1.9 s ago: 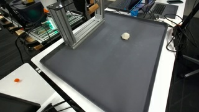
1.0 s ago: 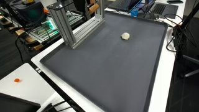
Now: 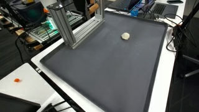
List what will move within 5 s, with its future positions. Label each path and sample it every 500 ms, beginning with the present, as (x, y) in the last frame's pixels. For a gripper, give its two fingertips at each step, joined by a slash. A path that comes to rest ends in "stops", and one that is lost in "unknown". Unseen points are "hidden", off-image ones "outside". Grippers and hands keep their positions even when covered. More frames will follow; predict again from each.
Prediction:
wooden hand roller: (93, 6) (93, 6) (93, 6) (94, 4) (98, 0) (105, 0) (110, 0) (116, 0) (123, 3) (127, 11) (129, 18)

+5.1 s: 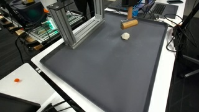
wooden hand roller: (129, 19) (127, 25) (126, 25) (126, 26) (125, 26) (128, 27) (129, 29) (131, 32) (131, 33) (130, 31) (128, 28)
black robot gripper: (127, 3)/(133, 2) (125, 10)/(132, 9) (124, 11)/(131, 10) (123, 12)/(130, 11) (123, 13)/(129, 12) (125, 14)/(131, 13) (126, 16)/(133, 15) (128, 18)/(134, 18) (128, 19)/(134, 18) (127, 17)/(133, 16) (126, 15)/(132, 14)

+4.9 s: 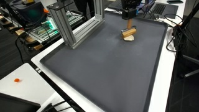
wooden hand roller: (129, 29) (126, 27) (125, 26) (128, 25) (131, 23) (133, 23) (132, 25) (130, 28) (130, 29) (131, 30) (131, 30)
black robot gripper: (127, 16)/(132, 14) (124, 15)/(130, 14) (124, 14)/(129, 12) (128, 11)/(132, 10) (131, 9)/(134, 7) (134, 7)/(136, 6) (134, 10)/(134, 8) (134, 14)/(132, 12) (134, 16)/(131, 14) (134, 17)/(131, 15) (135, 17)/(132, 15)

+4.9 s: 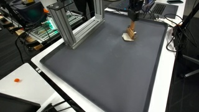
wooden hand roller: (132, 30) (130, 30) (127, 31) (122, 32) (120, 33) (122, 33) (124, 33) (127, 33) (129, 34) (132, 34) (131, 34)
black robot gripper: (135, 17)/(132, 15) (134, 18)/(131, 15) (131, 19)/(128, 16) (127, 20)/(125, 17) (124, 21)/(123, 18) (126, 21)/(125, 18) (127, 21)/(127, 18) (129, 21)/(130, 18) (131, 21)/(132, 18) stops

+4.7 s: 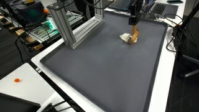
wooden hand roller: (134, 34) (129, 33) (124, 32) (121, 32) (124, 32) (129, 33) (134, 33) (136, 33) (136, 33) (136, 30) (131, 21)
black robot gripper: (133, 21)/(136, 19) (129, 20)/(132, 18) (125, 19)/(127, 17) (123, 19)/(125, 17) (127, 19)/(128, 17) (132, 20)/(132, 17) (136, 20)/(136, 17) (138, 20)/(138, 17) (138, 20)/(138, 17) (137, 16)/(138, 14) (132, 7)/(134, 5)

